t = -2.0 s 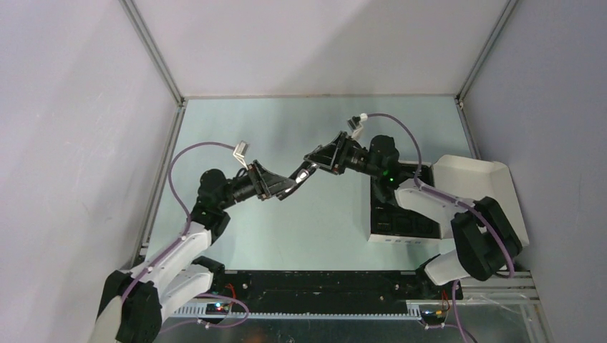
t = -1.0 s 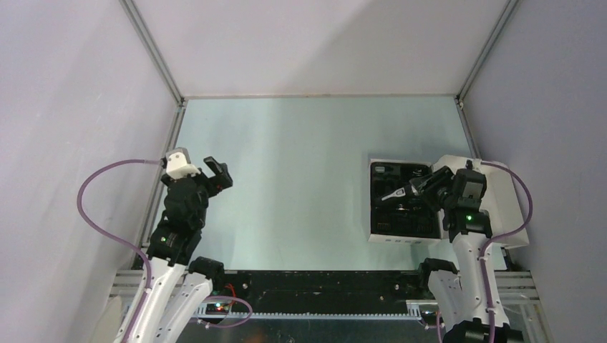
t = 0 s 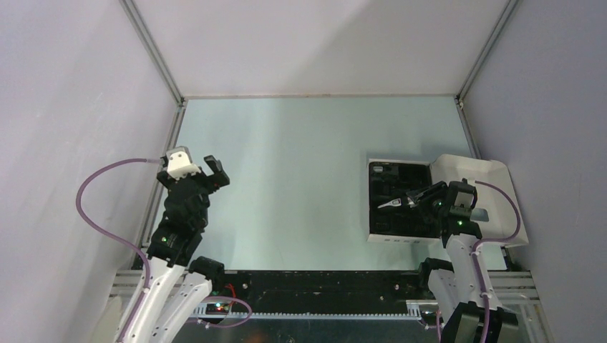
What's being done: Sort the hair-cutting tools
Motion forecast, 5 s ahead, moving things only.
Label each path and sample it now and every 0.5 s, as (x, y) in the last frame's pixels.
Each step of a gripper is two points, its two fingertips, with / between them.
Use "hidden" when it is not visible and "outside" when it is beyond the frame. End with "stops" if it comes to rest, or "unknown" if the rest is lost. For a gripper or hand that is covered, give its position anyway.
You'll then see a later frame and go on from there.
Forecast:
robot's left gripper: (188, 170)/(218, 161) (194, 170)/(224, 162) (199, 170)/(230, 164) (196, 172)/(227, 165) (196, 172)/(227, 165) (196, 172)/(227, 165) (197, 172)/(228, 165) (202, 171)/(233, 166) stops
robot's right gripper: (409, 194)/(414, 204) (410, 199)/(417, 213) (417, 199)/(431, 216) (423, 201)/(430, 207) (420, 215)/(423, 218) (420, 206)/(426, 214) (432, 189)/(448, 205) (367, 167)/(386, 171) (351, 174)/(365, 175) (354, 173)/(368, 174) (356, 175)/(369, 176)

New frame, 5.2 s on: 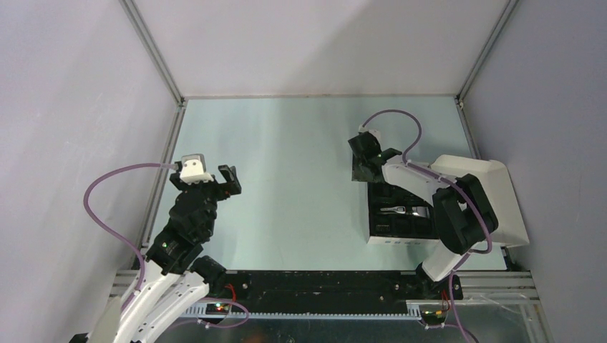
black and silver hair clipper: (405, 210) (384, 208) hidden hidden (344, 214) (344, 214) (340, 217) stops
white lidded box with black tray: (446, 201) (417, 191) (341, 187) (339, 187) (338, 187) (338, 187) (334, 187) (331, 185) (329, 189) (327, 193) (326, 195)
robot's left gripper: (203, 171)/(233, 166) (202, 171)/(233, 166) (200, 172)/(230, 166) (225, 155)/(254, 149) (280, 115)/(302, 112) (301, 133)/(318, 131) (301, 141)/(316, 140) (299, 136)/(304, 136) (294, 143)/(294, 143) (290, 148)/(290, 148) (289, 149)/(289, 149)
robot's right gripper: (358, 177)/(367, 177) (342, 184)/(342, 184) (299, 230)/(299, 230) (326, 188)/(342, 174) (385, 142)/(404, 150) (386, 142)/(395, 146) (388, 146)/(388, 146) (386, 145)/(386, 145) (379, 149)/(384, 149) (366, 146)/(385, 136) (353, 138)/(361, 127)

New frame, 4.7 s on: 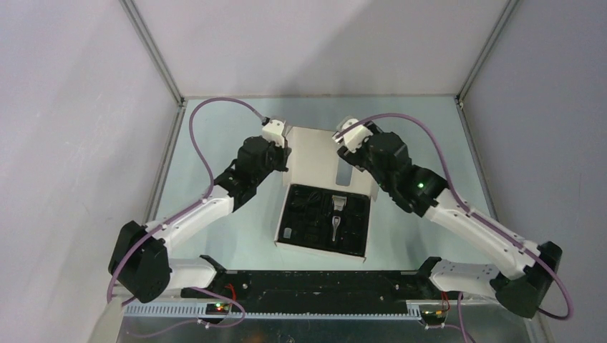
white lidded box with black tray: (327, 193) (324, 198) (322, 206) (321, 218) stops
robot's left gripper: (290, 149)/(290, 149) (287, 150)/(288, 150) (252, 151)/(275, 157) (229, 177)/(253, 177) (238, 188)/(263, 184) (256, 186)/(278, 188) (266, 177)/(287, 183) (275, 178)/(294, 186) (277, 178)/(295, 184) (278, 185)/(295, 190) (278, 188)/(294, 191)
robot's right gripper: (356, 146)/(370, 132) (351, 133)/(351, 133) (344, 169)/(344, 169) (340, 226)/(340, 226) (349, 233)/(366, 211) (376, 198)/(400, 192) (357, 202)/(378, 193) (353, 202)/(372, 194) (352, 201)/(372, 195) (354, 203)/(373, 199) (354, 206)/(374, 202)

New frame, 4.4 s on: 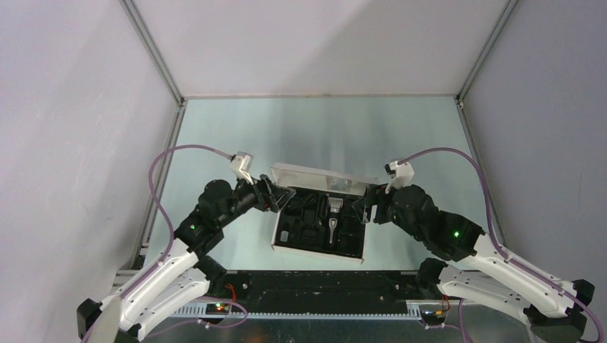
white lidded box with black tray: (322, 212) (321, 216) (320, 219) (320, 223) (319, 226) (319, 212) (319, 193) (320, 175) (320, 170) stops
robot's left gripper: (278, 185)/(295, 190) (279, 187)/(294, 190) (263, 203)/(280, 208) (247, 189)/(266, 193) (261, 201)/(283, 197) (276, 205)/(296, 197) (283, 178)/(301, 167) (277, 156)/(293, 144) (269, 174)/(287, 165) (271, 188)/(289, 182) (268, 193)/(288, 191)
robot's right gripper: (354, 203)/(373, 199) (354, 205)/(374, 201) (363, 221)/(384, 216) (379, 221)/(399, 215) (363, 208)/(383, 217) (353, 198)/(369, 210) (346, 167)/(360, 178) (347, 144)/(360, 154) (352, 165)/(367, 171) (354, 184)/(366, 188) (355, 190)/(368, 192)

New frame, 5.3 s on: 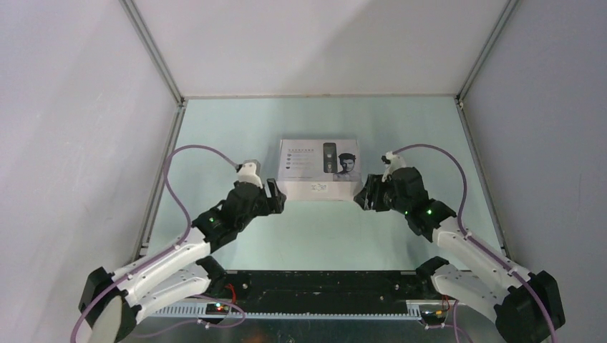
robot's left gripper: (264, 196)/(284, 196) (266, 199)/(286, 201) (266, 187)/(288, 189) (268, 170)/(290, 168) (271, 177)/(292, 176) (267, 182)/(290, 180) (262, 193)/(285, 191) stops
robot's right gripper: (356, 197)/(368, 196) (358, 200)/(369, 198) (362, 191)/(371, 190) (362, 174)/(371, 175) (361, 178)/(369, 180) (358, 183)/(372, 186) (359, 196)/(373, 198) (359, 194)/(372, 196) (359, 195)/(370, 197) stops

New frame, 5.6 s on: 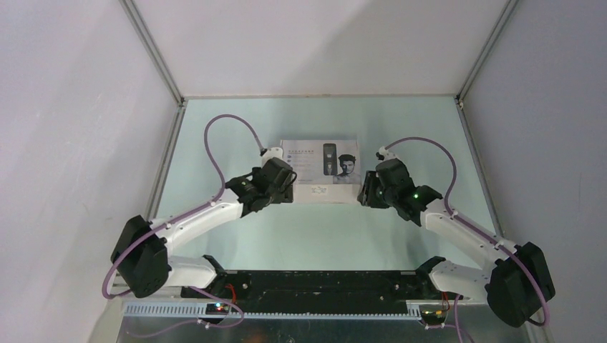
robot's right gripper: (360, 198)/(368, 198) (358, 198)/(363, 198) (358, 199)/(363, 199) (357, 201)/(362, 200) (358, 204)/(364, 203) (361, 202)/(366, 201) (359, 195)/(365, 195) (358, 197)/(364, 197) (358, 184)/(367, 185) (343, 134)/(357, 133) (336, 144)/(345, 142)

